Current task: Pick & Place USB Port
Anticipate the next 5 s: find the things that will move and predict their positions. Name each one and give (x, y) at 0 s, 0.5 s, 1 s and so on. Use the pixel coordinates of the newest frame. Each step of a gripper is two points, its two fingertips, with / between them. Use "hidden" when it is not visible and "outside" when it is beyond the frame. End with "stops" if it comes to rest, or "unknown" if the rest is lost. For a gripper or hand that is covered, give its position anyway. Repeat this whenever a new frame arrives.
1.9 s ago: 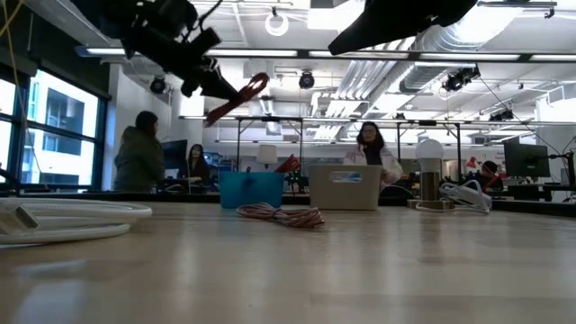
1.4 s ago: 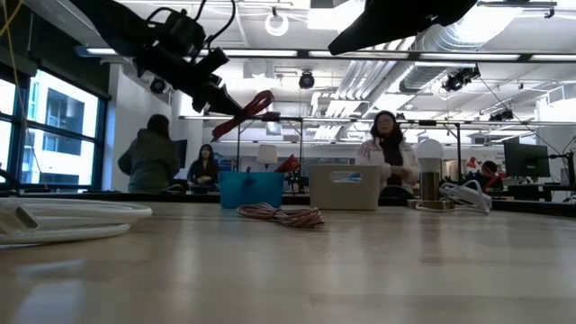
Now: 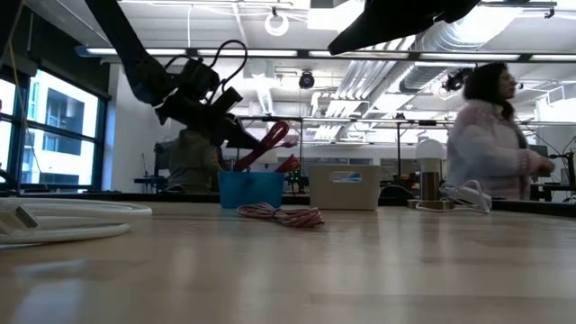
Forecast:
red bundled cable: (265, 146) (263, 169) (263, 178) stops
white coiled cable: (61, 221) (61, 221) (61, 221) (61, 221) (61, 221) (61, 221) (61, 221) (61, 221) (62, 221) (77, 216) (131, 190)
robot's left gripper: (262, 146)/(262, 147) (262, 150)/(262, 151) (253, 144)/(249, 143) (209, 119)/(198, 115) (188, 135)/(153, 126) (101, 142)/(34, 127) (47, 138)/outside (44, 175)/outside outside (10, 244)/outside (46, 236)/(22, 240)
robot's right gripper: (333, 50)/(332, 51) (333, 50)/(331, 51) (338, 59)/(336, 59) (338, 57)/(335, 57) (338, 51)/(334, 55) (339, 50)/(334, 54) (339, 50)/(334, 55) (338, 49)/(334, 53) (338, 48)/(334, 53) (338, 41)/(333, 49) (342, 30)/(333, 42)

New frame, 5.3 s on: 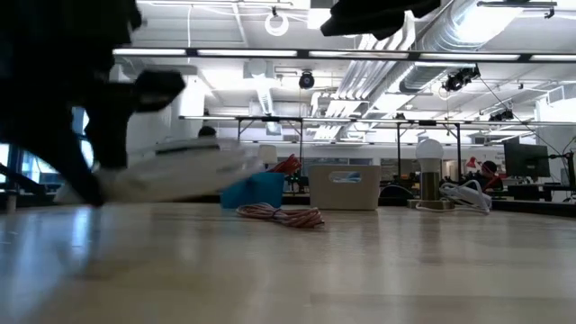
white coiled cable: (164, 175) (183, 108) (201, 40) (216, 19) (230, 8) (237, 1) (237, 0) (241, 0) (248, 0) (255, 0) (263, 2)
robot's left gripper: (119, 196)/(104, 201) (181, 36)/(172, 39) (185, 45)/(178, 47) (187, 38)/(179, 40) outside outside outside outside outside outside outside
robot's right gripper: (334, 16)/(325, 29) (322, 8)/(317, 18) outside/(307, 7) outside/(309, 2) outside outside outside outside outside outside outside

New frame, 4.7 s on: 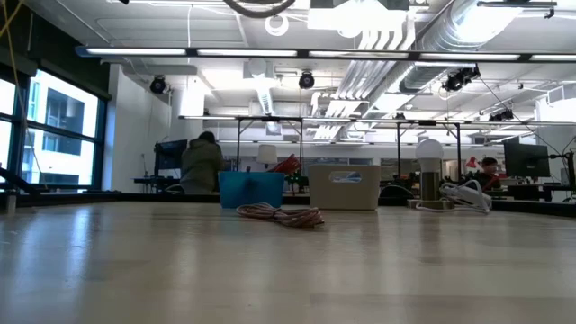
white coiled cable: (258, 0) (266, 4) (284, 9) (295, 19) (312, 29) (335, 39) (343, 68) (341, 106) (345, 124) (344, 136) (341, 152)
robot's left gripper: outside outside (239, 5)/outside (220, 54)/(172, 49) (205, 52)/(150, 48) (211, 56)/(162, 53) (215, 59)/(169, 58) stops
robot's right gripper: outside outside outside outside outside (351, 24)/(352, 24) (356, 61)/(357, 61) (351, 98)/(351, 98) (358, 113)/(359, 113) (357, 124)/(358, 123) (351, 141)/(352, 141)

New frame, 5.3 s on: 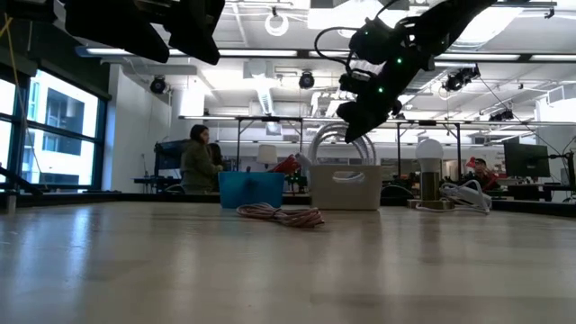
white coiled cable: (340, 158) (335, 167) stops
robot's left gripper: (213, 61)/(167, 59) (213, 61)/(167, 59) (212, 63)/(166, 62) (208, 67)/(162, 67) (203, 76)/(156, 77) (231, 97)/(195, 111) (241, 96)/(215, 121) (254, 119)/(225, 135) (262, 140)/(242, 151) (275, 178)/(253, 189) (272, 206)/(248, 215)
robot's right gripper: (347, 142)/(353, 139) (343, 141)/(350, 137) (336, 126)/(343, 120) (332, 93)/(339, 89) (326, 37)/(330, 39) outside outside outside outside outside outside

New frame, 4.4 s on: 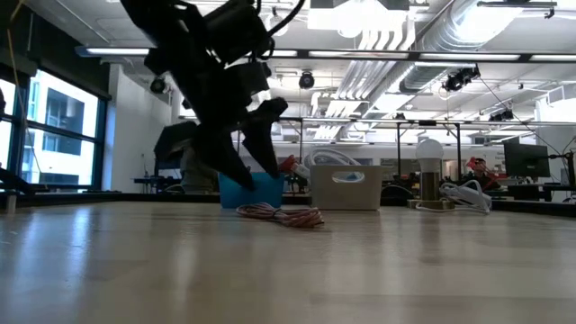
pink braided cable: (281, 215) (282, 214) (283, 213) (287, 192) (284, 115) (285, 65) (283, 71) (276, 89) (268, 108) (263, 121) (262, 133)
robot's left gripper: (272, 176)/(251, 188) (273, 201)/(250, 210) (262, 216)/(259, 218) (265, 210)/(265, 210) (268, 117)/(267, 117) (266, 69)/(265, 70) (265, 81)/(265, 82) (259, 93)/(259, 93) (261, 113)/(261, 113) (255, 127)/(255, 127) (253, 133)/(253, 133)

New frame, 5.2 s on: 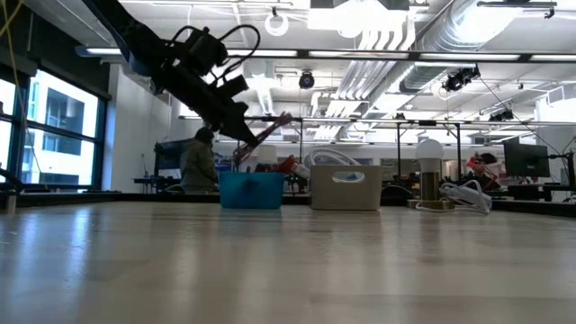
pink braided cable: (263, 138) (267, 147) (267, 152) (265, 172) stops
robot's left gripper: (254, 141)/(255, 141) (260, 152)/(260, 152) (258, 158)/(259, 158) (254, 163)/(257, 164) (279, 118)/(275, 113) (256, 33)/(242, 25) (201, 6)/(187, 4) (168, 7)/(152, 7) (153, 19)/(136, 19) (152, 62)/(131, 67) (145, 84)/(123, 90)

